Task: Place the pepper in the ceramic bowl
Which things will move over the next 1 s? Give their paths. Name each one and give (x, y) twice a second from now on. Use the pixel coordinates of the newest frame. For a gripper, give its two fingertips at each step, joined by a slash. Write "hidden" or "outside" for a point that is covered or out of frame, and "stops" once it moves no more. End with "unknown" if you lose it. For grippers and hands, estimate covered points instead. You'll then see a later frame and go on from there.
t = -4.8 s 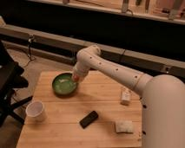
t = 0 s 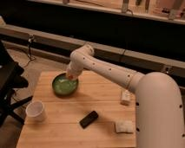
small red pepper: (71, 77) (70, 77) (66, 74)
robot's right gripper: (72, 79)/(70, 78) (73, 80)/(64, 77) (74, 79)/(56, 73)

